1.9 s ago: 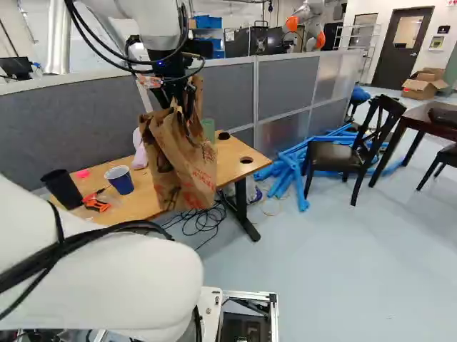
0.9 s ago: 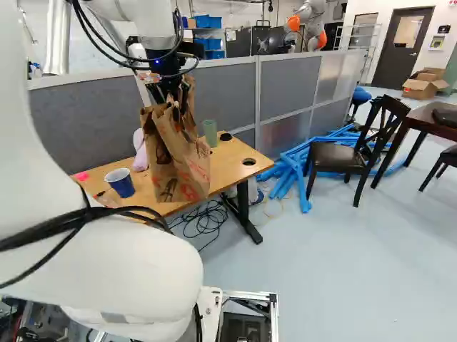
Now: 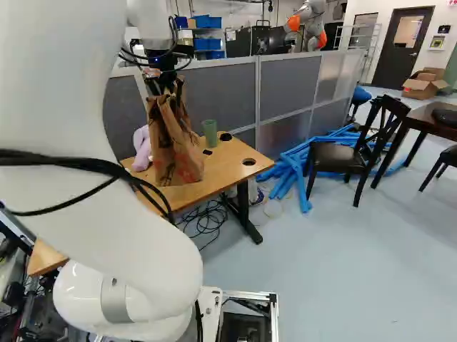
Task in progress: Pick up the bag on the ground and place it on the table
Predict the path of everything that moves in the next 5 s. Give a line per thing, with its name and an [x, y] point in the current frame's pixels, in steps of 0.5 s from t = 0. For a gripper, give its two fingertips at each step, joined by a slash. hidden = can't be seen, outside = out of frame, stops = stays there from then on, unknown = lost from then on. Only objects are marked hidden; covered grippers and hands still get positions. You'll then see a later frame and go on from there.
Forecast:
brown paper Trader Joe's bag: [174, 138] [176, 137] [179, 136] [181, 134] [182, 131] [180, 128] [178, 126] [175, 124] [172, 123] [172, 125] [174, 134]
black gripper with orange fingertips: [170, 118]/[173, 117] [169, 116]/[172, 116] [169, 117]/[171, 115] [170, 117]/[172, 115] [171, 118]/[173, 116] [171, 120]/[173, 117] [171, 120]/[172, 118] [172, 120]/[172, 118] [174, 120]/[173, 118] [174, 122]/[174, 119] [177, 130]/[176, 128]

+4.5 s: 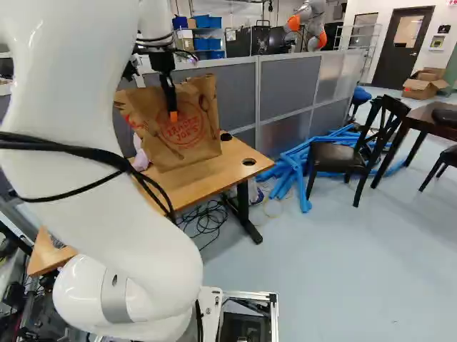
brown paper Trader Joe's bag: [172, 125] [174, 134] [176, 143] [178, 150] [180, 155] stops
black gripper with orange fingertips: [174, 122]/[174, 119] [177, 130]/[176, 128] [179, 139]/[178, 136] [181, 146]/[180, 143] [182, 153]/[182, 149] [185, 153]/[180, 143] [185, 150]/[176, 134] [183, 143]/[174, 126] [181, 135]/[171, 119] [179, 127]/[168, 111] [180, 125]/[170, 109]

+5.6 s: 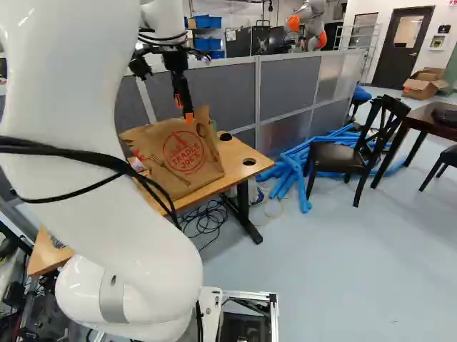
black gripper with orange fingertips: [190, 124]/[180, 108] [199, 124]/[191, 107] [209, 123]/[202, 106] [218, 124]/[211, 106] [222, 125]/[216, 107] [221, 128]/[220, 108] [221, 131]/[224, 110] [217, 138]/[227, 115] [213, 147]/[232, 121] [208, 152]/[235, 129] [204, 152]/[235, 136]

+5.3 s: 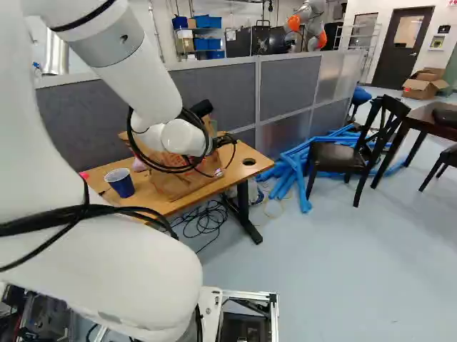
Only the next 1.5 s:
black gripper with orange fingertips: [202, 152]/[236, 140] [200, 157]/[235, 148] [197, 162]/[233, 157] [196, 165]/[231, 161]

